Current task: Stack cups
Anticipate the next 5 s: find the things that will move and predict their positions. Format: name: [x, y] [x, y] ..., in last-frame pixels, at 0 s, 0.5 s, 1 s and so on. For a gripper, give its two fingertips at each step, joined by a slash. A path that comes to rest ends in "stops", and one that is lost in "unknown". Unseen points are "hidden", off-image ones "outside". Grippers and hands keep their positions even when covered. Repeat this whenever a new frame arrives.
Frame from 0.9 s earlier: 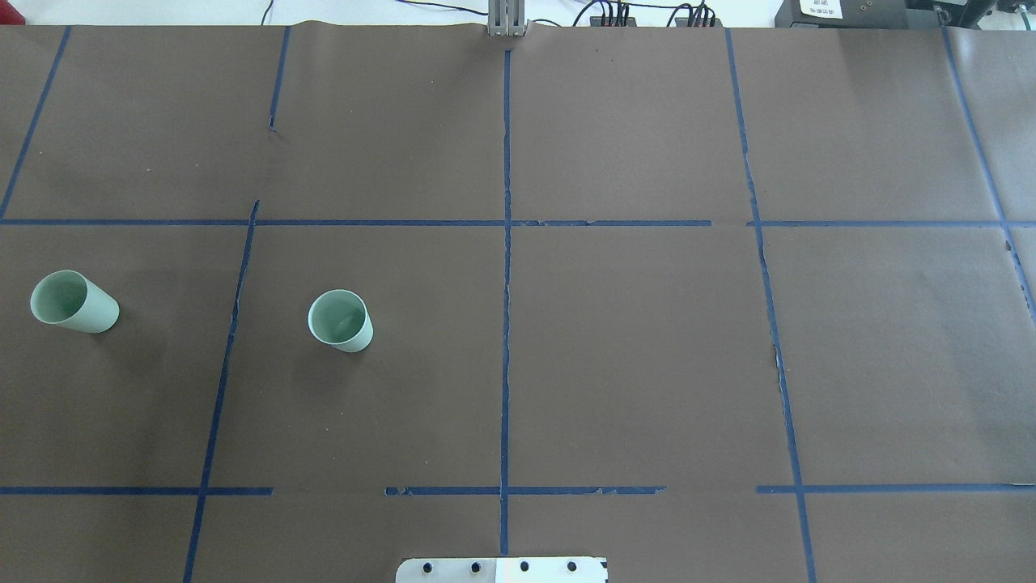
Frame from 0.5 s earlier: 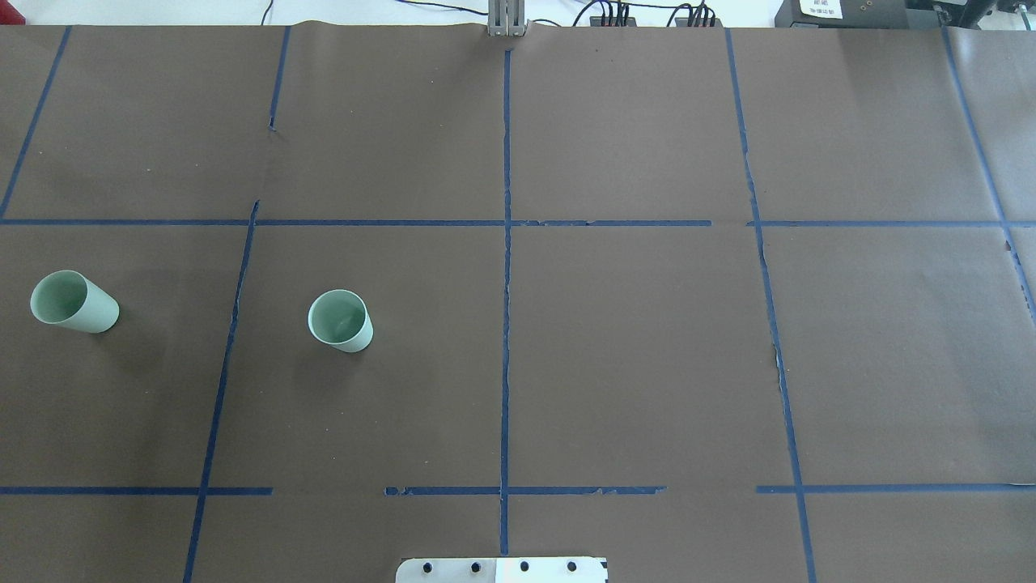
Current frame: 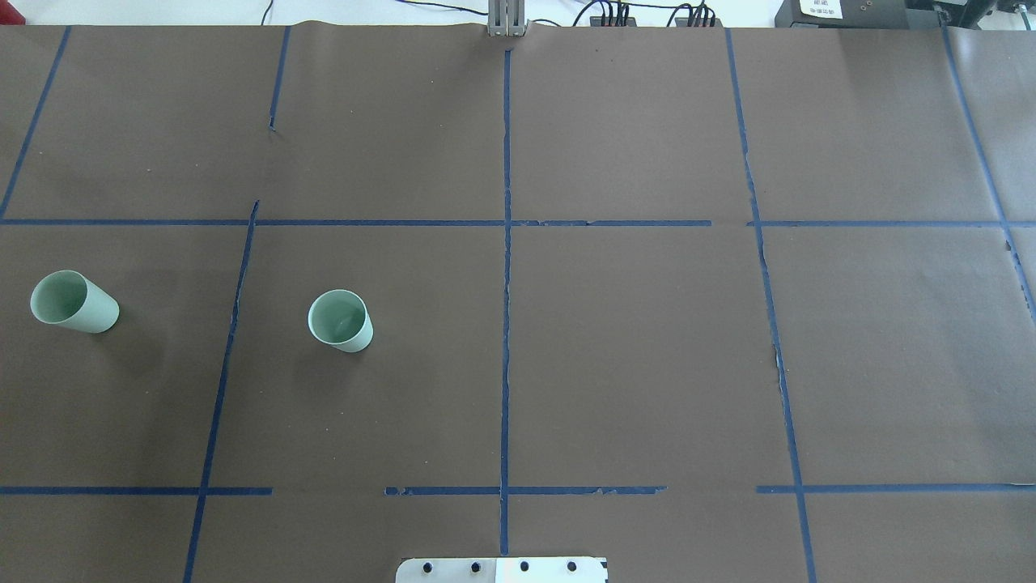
pale green cup: [74, 303] [74, 303] [74, 303] [74, 303] [74, 303] [74, 303] [74, 301] [71, 296] [66, 277] [187, 266] [287, 273]
robot's left gripper: outside outside outside outside/[31, 266] outside/[49, 285] [14, 301]/[72, 297] [47, 304]/[61, 303] [47, 296]/[49, 296] [47, 266]/[49, 266] [175, 272]/[177, 271] [273, 293]/[275, 292]

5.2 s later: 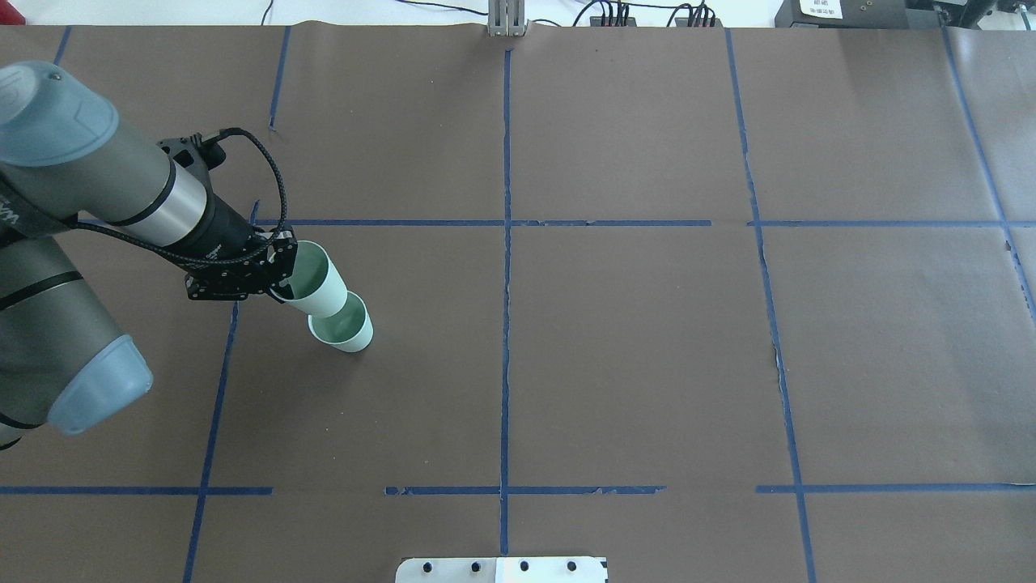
pale green cup: [309, 279] [315, 281] [321, 287] [329, 301] [338, 319] stops
robot's left gripper: [284, 297]/[287, 296] [295, 298]/[297, 298] [296, 301]/[298, 300] [300, 312]/[303, 311] [270, 314]/[323, 292] [182, 235]/[249, 227] outside/[29, 156] outside outside outside outside

